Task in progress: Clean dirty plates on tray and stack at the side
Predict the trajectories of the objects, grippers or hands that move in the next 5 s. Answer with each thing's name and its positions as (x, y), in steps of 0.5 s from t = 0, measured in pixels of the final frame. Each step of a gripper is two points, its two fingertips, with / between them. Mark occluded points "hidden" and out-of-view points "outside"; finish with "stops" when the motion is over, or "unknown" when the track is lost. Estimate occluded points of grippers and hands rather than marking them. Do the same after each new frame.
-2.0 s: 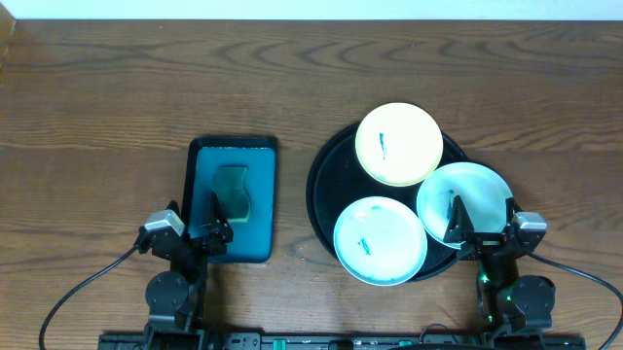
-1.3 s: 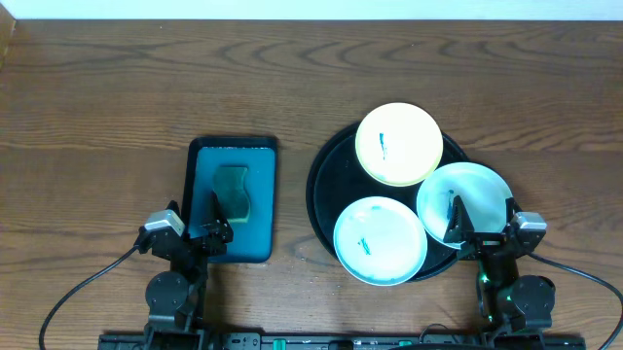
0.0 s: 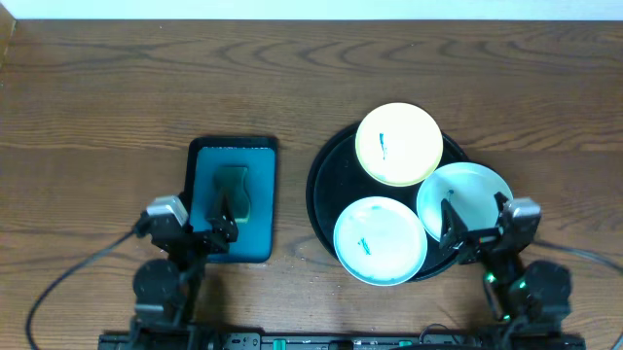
green and yellow sponge: (232, 193) (232, 193) (232, 195) (232, 196) (234, 193) (237, 189) (296, 192) (349, 197) (382, 207) (371, 208) (378, 206)
light blue plate: (380, 241) (380, 241) (380, 241) (380, 241) (378, 240) (376, 239) (370, 229) (367, 222) stops
yellow plate: (399, 144) (399, 144) (399, 144) (399, 144) (399, 144) (399, 144) (404, 136) (408, 129) (406, 128) (408, 128) (411, 129)
left gripper: (184, 193)/(223, 189) (216, 173)/(232, 179) (218, 183)/(238, 187) (219, 192)/(245, 195) (222, 192)/(247, 195) (226, 185)/(247, 189) (286, 187)/(305, 196) (341, 190)/(357, 204) (374, 199)/(387, 214) (365, 201)/(379, 216) (371, 199)/(385, 213)
right gripper: (445, 199)/(498, 193) (442, 173)/(436, 144) (430, 199)/(428, 175) (418, 225)/(420, 207) (414, 237)/(417, 224) (417, 239)/(419, 231) (409, 234)/(412, 227) (404, 230)/(406, 222) stops

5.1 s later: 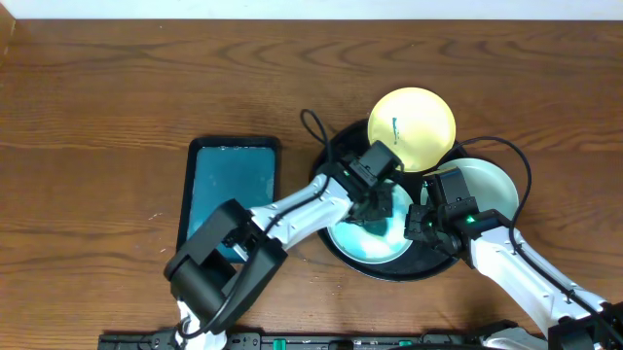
green and yellow sponge: (380, 206) (363, 216) (312, 186) (254, 182) (227, 202) stops
light blue plate: (370, 221) (369, 221) (366, 218) (367, 219) (372, 208) (385, 181) (386, 191) (384, 174) (388, 172) stops
left gripper: (372, 198)/(386, 213) (357, 208)/(373, 221) (307, 180)/(326, 191) (247, 173)/(270, 181) (217, 187)/(241, 191) (218, 179)/(237, 182) stops
right gripper: (405, 228)/(408, 221) (404, 228)/(407, 221) (402, 228)/(405, 221) (403, 228)/(406, 221) (407, 216)/(409, 208) (415, 185)/(417, 177) (396, 203)/(399, 194) (377, 189)/(385, 184) (382, 185)/(392, 179) stops

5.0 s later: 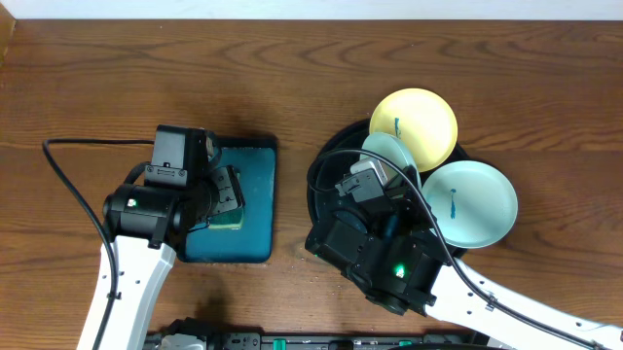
light blue plate: (390, 171) (456, 169) (522, 167) (563, 174) stops
light blue plate: (468, 204) (468, 204) (468, 204) (468, 204) (468, 204) (468, 204) (467, 204) (463, 199) (443, 200) (396, 220) (386, 224)
yellow plate: (414, 130) (414, 130) (414, 130) (414, 130) (414, 130) (414, 130) (414, 130) (409, 127) (401, 122) stops
left gripper: (218, 182)/(237, 185) (218, 182)/(237, 185) (218, 182)/(237, 185) (218, 182)/(237, 185) (218, 182)/(237, 185) (218, 183)/(237, 186) (218, 184)/(237, 187) (218, 184)/(237, 187) (219, 185)/(238, 188) (220, 188)/(241, 192) (215, 198)/(245, 201)
right gripper: (385, 185)/(394, 179) (463, 184)/(470, 178) (542, 184)/(546, 177) (586, 193)/(586, 182) (552, 194)/(544, 172) (501, 203)/(509, 187) (497, 204)/(502, 195) (492, 206)/(496, 197) (472, 216)/(477, 207) (432, 230)/(435, 220) (423, 228)/(426, 217)

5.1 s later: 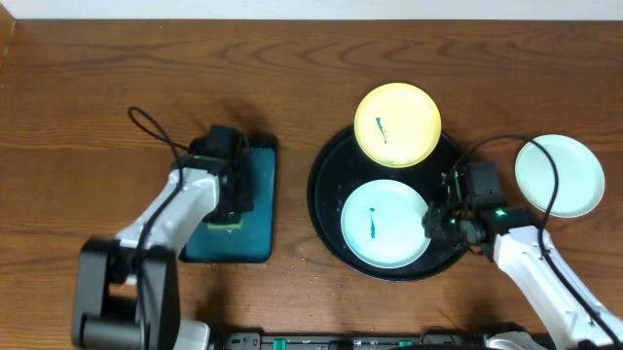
green and yellow sponge: (227, 202) (231, 193) (277, 186) (339, 194) (353, 202) (367, 209) (384, 215) (392, 218) (363, 212) (347, 208) hidden
light blue plate: (386, 224) (386, 224) (386, 224) (386, 223) (386, 223) (386, 223) (385, 222) (383, 221) (380, 219) (383, 213) (397, 202)
left gripper: (214, 200)/(245, 203) (221, 193)/(243, 196) (266, 183)/(284, 191) (329, 188)/(343, 203) (345, 196)/(359, 211) (360, 204)/(375, 219) (376, 210)/(392, 224) (384, 212)/(400, 226) (360, 205)/(375, 218) (315, 194)/(332, 206) (241, 178)/(262, 185)
right gripper: (423, 227)/(426, 216) (427, 223)/(429, 213) (425, 221)/(427, 212) (419, 221)/(421, 213) (419, 221)/(421, 213) (419, 221)/(421, 213) (418, 221)/(420, 213) (416, 220)/(419, 213) (414, 219)/(417, 212) (417, 216)/(420, 208) (428, 209)/(430, 201)

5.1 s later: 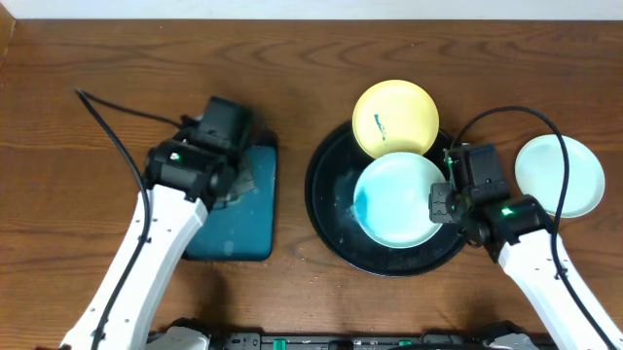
light blue plate: (400, 200) (394, 189) (387, 178) (396, 176) (397, 176) (396, 174) (397, 172) (438, 161) (555, 147) (559, 165) (561, 175)
left gripper: (226, 175)/(248, 181) (224, 184)/(246, 189) (222, 193)/(243, 196) stops
right gripper: (430, 207)/(432, 199) (406, 200)/(411, 193) (382, 193)/(390, 186) (390, 191)/(399, 184) (391, 191)/(401, 184) (391, 189)/(401, 182) (397, 186)/(407, 180) (452, 181)/(460, 175) (572, 182)/(576, 174) (537, 160)/(538, 142) (472, 140)/(472, 122)

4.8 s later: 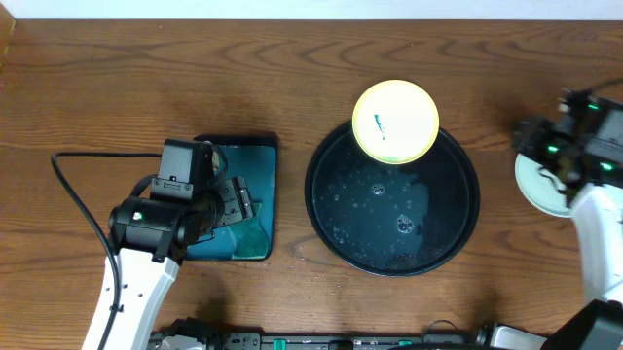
green and yellow sponge: (248, 230) (248, 230) (248, 230) (248, 230) (248, 230) (248, 230) (248, 230) (249, 231) (271, 218) (313, 192) (359, 200)
yellow plate: (395, 122) (396, 121) (401, 129) (401, 186) (389, 198) stops
left gripper: (226, 193)/(247, 196) (226, 193)/(247, 196) (226, 193)/(247, 196) (226, 193)/(247, 196) (225, 200)/(248, 203) (225, 213)/(251, 217) (231, 224)/(259, 226) (234, 222)/(260, 226) (260, 208)/(282, 215) (303, 184)/(322, 194) (351, 190)/(368, 203)
right gripper: (518, 148)/(518, 124) (432, 133)/(433, 121) (429, 138)/(431, 131) (433, 186)/(436, 178) (424, 201)/(426, 191) (430, 196)/(431, 185) (428, 197)/(429, 187) (428, 197)/(429, 188) (425, 198)/(426, 189) (418, 200)/(421, 192) (415, 200)/(418, 193)

